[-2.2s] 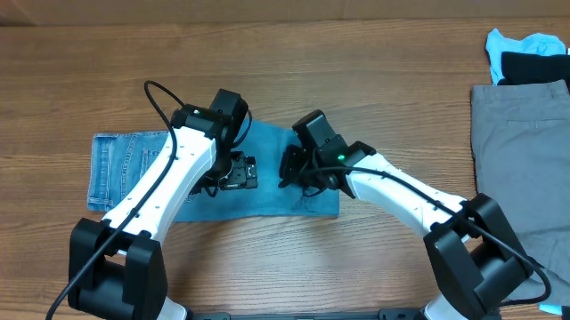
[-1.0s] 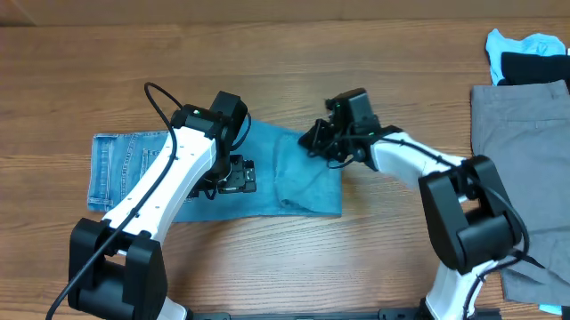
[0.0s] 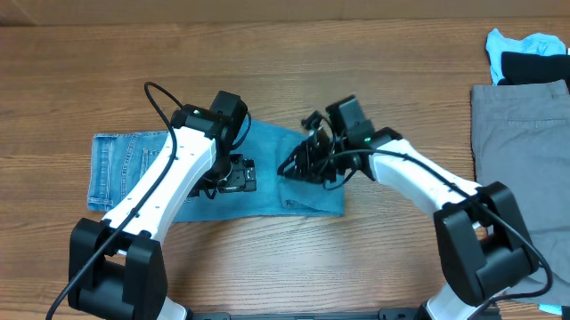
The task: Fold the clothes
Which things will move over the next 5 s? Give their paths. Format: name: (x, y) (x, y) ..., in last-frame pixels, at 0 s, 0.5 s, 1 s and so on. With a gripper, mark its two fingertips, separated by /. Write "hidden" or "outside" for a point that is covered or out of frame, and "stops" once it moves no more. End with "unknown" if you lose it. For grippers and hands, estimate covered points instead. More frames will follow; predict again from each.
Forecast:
blue denim jeans: (216, 172) (216, 172) (216, 172) (216, 172) (216, 172) (216, 172) (216, 172) (222, 174) (257, 174) (268, 166) (264, 165)
robot's left gripper: (199, 194)/(244, 189) (198, 195)/(243, 191) (198, 196)/(243, 192) (198, 196)/(243, 192) (198, 196)/(243, 192) (199, 195)/(243, 191) (199, 194)/(244, 190) (199, 196)/(244, 191) (203, 199)/(247, 194) (208, 198)/(251, 193) (210, 200)/(253, 194)
robot's right gripper: (279, 173)/(286, 175) (285, 193)/(292, 196) (286, 180)/(291, 182) (275, 206)/(278, 207) (293, 175)/(327, 186) (332, 162)/(368, 172) (323, 176)/(339, 181) (329, 183)/(330, 183) (376, 180)/(376, 180) (365, 162)/(366, 162) (341, 162)/(342, 162)

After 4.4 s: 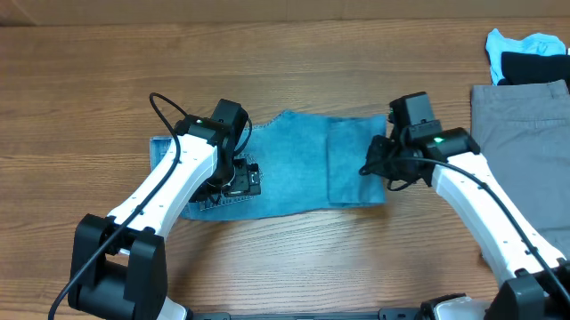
blue denim jeans: (269, 166) (265, 165) (261, 164) (259, 164) (260, 164) (261, 164) (262, 164) (262, 164) (262, 164) (261, 165) (256, 168)
robot's left gripper: (207, 198)/(250, 192) (209, 201)/(252, 195) (250, 176)/(285, 172) (303, 162)/(317, 161) (322, 165)/(336, 164) (325, 169)/(347, 167) (313, 167)/(332, 165) (296, 155)/(298, 155) (325, 161)/(325, 161) (339, 166)/(344, 165) (325, 167)/(350, 159)
robot's right gripper: (372, 164)/(373, 164) (340, 161)/(340, 161) (346, 149)/(347, 149) (344, 149)/(344, 150) (345, 150)/(346, 150) (345, 149)/(346, 149) (345, 147)/(345, 147) (344, 146)/(345, 146) (343, 145)/(343, 145) (333, 147)/(335, 147) (332, 137)/(334, 138)

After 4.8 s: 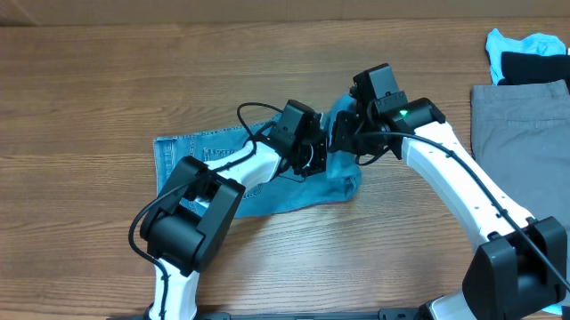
blue denim jeans: (260, 165) (249, 172) (238, 179) (230, 185) (224, 185) (220, 185) stops
robot's left gripper: (331, 167)/(352, 161) (315, 168)/(345, 156) (295, 179)/(329, 166) (270, 185)/(308, 176) (213, 180)/(253, 164) (203, 186)/(243, 170) (188, 190)/(229, 173) (191, 185)/(233, 169) (236, 173)/(271, 167) (270, 161)/(274, 161) (257, 173)/(257, 173)
robot's right gripper: (333, 141)/(335, 142) (328, 133)/(330, 133) (323, 139)/(325, 139) (328, 154)/(330, 154) (313, 156)/(315, 157) (271, 178)/(280, 178) (247, 172)/(266, 174) (269, 148)/(287, 152) (296, 142)/(308, 147) (314, 159)/(317, 160) (290, 192)/(292, 193)

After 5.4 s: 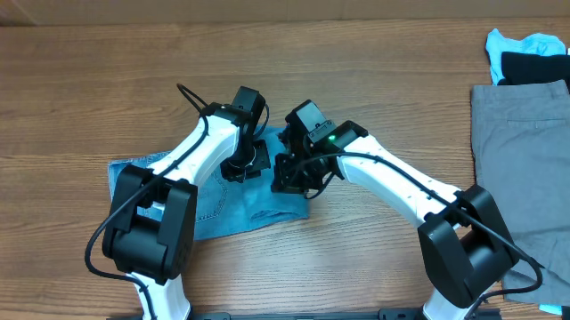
blue denim jeans: (216, 187) (216, 187) (216, 187) (216, 187) (216, 187) (216, 187) (216, 187) (216, 187) (216, 187) (216, 187) (205, 188)
robot's left gripper: (252, 176)/(254, 175) (252, 177)/(253, 177) (229, 171)/(230, 171) (244, 179)/(246, 179) (256, 193)/(258, 193) (258, 203)/(259, 203) (256, 214)/(257, 214) (247, 196)/(248, 195) (259, 142)/(262, 142) (258, 152)/(263, 151) (224, 153)/(242, 146)
robot's right gripper: (274, 191)/(275, 191) (284, 224)/(284, 224) (300, 213)/(300, 213) (295, 139)/(306, 144) (293, 127)/(293, 127) (278, 144)/(278, 144) (289, 147)/(289, 147) (298, 136)/(299, 137) (303, 181)/(304, 181) (304, 204)/(304, 204) (308, 208)/(308, 208)

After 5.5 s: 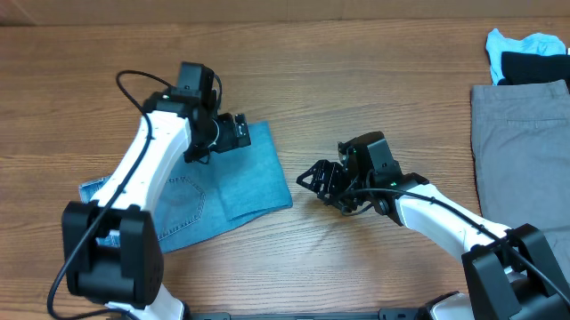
blue denim jeans: (191, 190) (191, 190) (191, 190) (191, 190) (191, 190) (200, 188) (215, 185) (230, 182) (261, 177) (296, 172) (296, 172)
robot's left gripper: (208, 151)/(247, 140) (145, 171)/(185, 146) (145, 190)/(185, 164) (146, 191)/(186, 165) (146, 189)/(186, 163) (149, 188)/(189, 163) (149, 188)/(189, 163) (150, 188)/(190, 163) (154, 193)/(194, 170) (171, 208)/(207, 186) (173, 192)/(208, 172)
robot's right gripper: (298, 182)/(319, 195) (305, 179)/(312, 182) (272, 166)/(272, 166) (267, 177)/(267, 177) (265, 143)/(265, 143) (257, 170)/(257, 170) (267, 171)/(267, 171) (300, 160)/(300, 160) (363, 151)/(363, 151) (379, 160)/(379, 160) (341, 151)/(379, 169)

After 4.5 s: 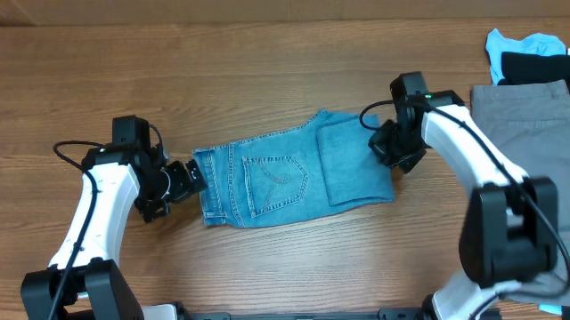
blue denim jeans: (296, 172) (296, 172) (296, 172) (296, 172) (292, 175) (281, 172) (267, 165) (266, 163) (271, 166) (273, 167) (276, 168)
robot's left gripper: (171, 208)/(207, 186) (173, 192)/(208, 172) (185, 199)/(219, 183) (200, 194)/(233, 182) (217, 191)/(220, 190) (166, 170)/(168, 169) (208, 142)/(209, 142) (261, 143)/(265, 142) (283, 151)/(285, 151) (287, 150)/(297, 150) (280, 160)/(318, 160)
robot's right gripper: (379, 160)/(379, 160) (341, 151)/(379, 169) (341, 149)/(380, 166) (341, 148)/(380, 165) (340, 146)/(379, 163) (308, 137)/(346, 151) (292, 155)/(327, 166) (291, 154)/(326, 166) (297, 157)/(333, 168) (322, 153)/(355, 169) (331, 148)/(362, 167)

